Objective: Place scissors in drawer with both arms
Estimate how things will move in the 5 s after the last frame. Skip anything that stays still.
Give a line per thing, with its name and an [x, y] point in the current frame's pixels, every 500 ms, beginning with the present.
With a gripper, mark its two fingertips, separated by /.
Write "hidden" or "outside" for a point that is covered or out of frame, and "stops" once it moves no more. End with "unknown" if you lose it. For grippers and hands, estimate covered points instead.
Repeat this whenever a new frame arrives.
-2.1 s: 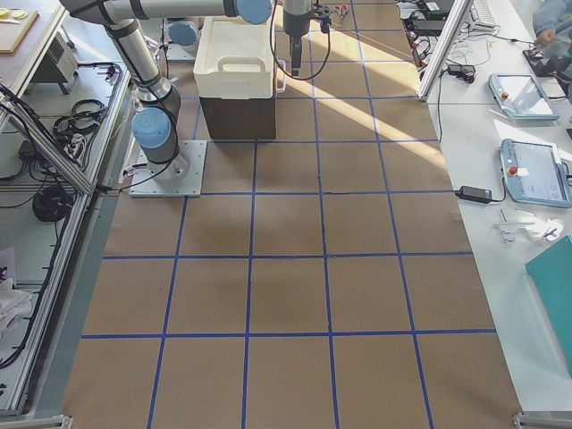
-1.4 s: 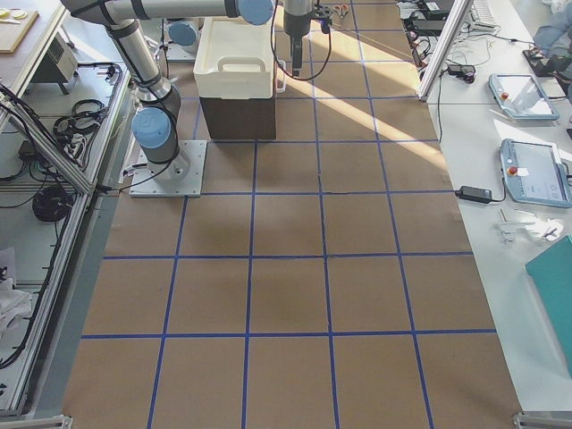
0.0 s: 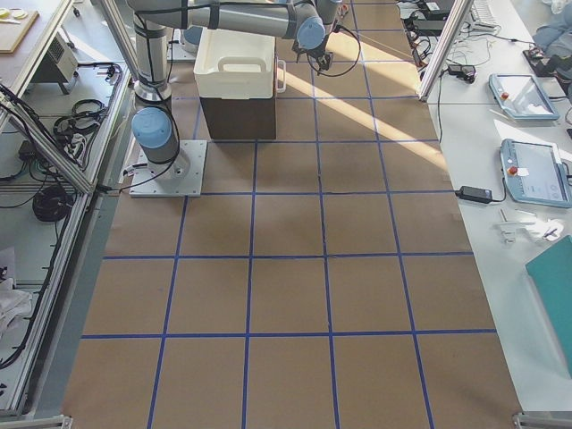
wooden drawer with white handle: [251, 80] [251, 80] [251, 80] [251, 80] [253, 80] [257, 80] [261, 80] [273, 81] [285, 82] [293, 83] [299, 84]
robot's left gripper: outside outside outside outside outside [342, 3]/[326, 6] [345, 8]/[329, 10] [345, 12]/[329, 14] stops
robot's right gripper: [299, 63]/[318, 74] [301, 66]/[321, 77] [288, 72]/[307, 82] [282, 75]/[300, 83] [282, 78]/[300, 85] [285, 79]/[298, 85] [292, 79]/[304, 84] [303, 82]/[316, 87] [314, 83]/[327, 88] [322, 86]/[335, 90] [328, 89]/[341, 92]

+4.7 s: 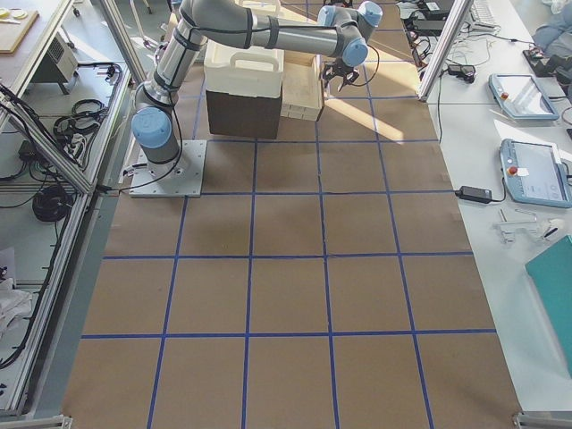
orange-handled scissors: hidden hidden hidden hidden hidden hidden hidden [341, 14] [331, 29] [322, 43] [315, 53]
robot's left gripper: [345, 16]/[330, 18] [345, 17]/[331, 18] [341, 18]/[336, 19] [341, 18]/[340, 18] [343, 15]/[341, 15] [344, 14]/[342, 14] [345, 15]/[343, 15] [345, 22]/[343, 22] [338, 36]/[336, 36] [324, 52]/[322, 52] [314, 64]/[312, 63]
robot's right gripper: [326, 87]/[338, 91] [330, 90]/[343, 93] [333, 91]/[345, 93] [330, 85]/[350, 89] [331, 69]/[353, 73] [310, 53]/[334, 59] [284, 41]/[304, 52] [281, 36]/[292, 51] [283, 40]/[287, 57] [285, 38]/[287, 55] [289, 37]/[290, 53]

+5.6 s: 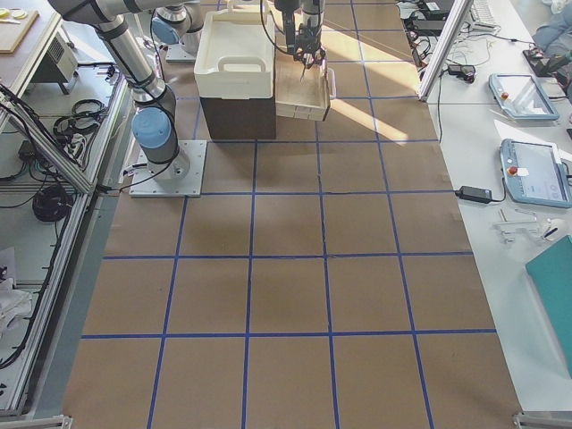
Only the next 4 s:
orange-handled scissors: [307, 63] [310, 70] [312, 74] stops
robot's left gripper: [309, 71]/[307, 70] [312, 71]/[305, 70] [316, 58]/[297, 58] [316, 39]/[298, 44] [319, 10]/[308, 21] outside/[311, 3] outside outside outside

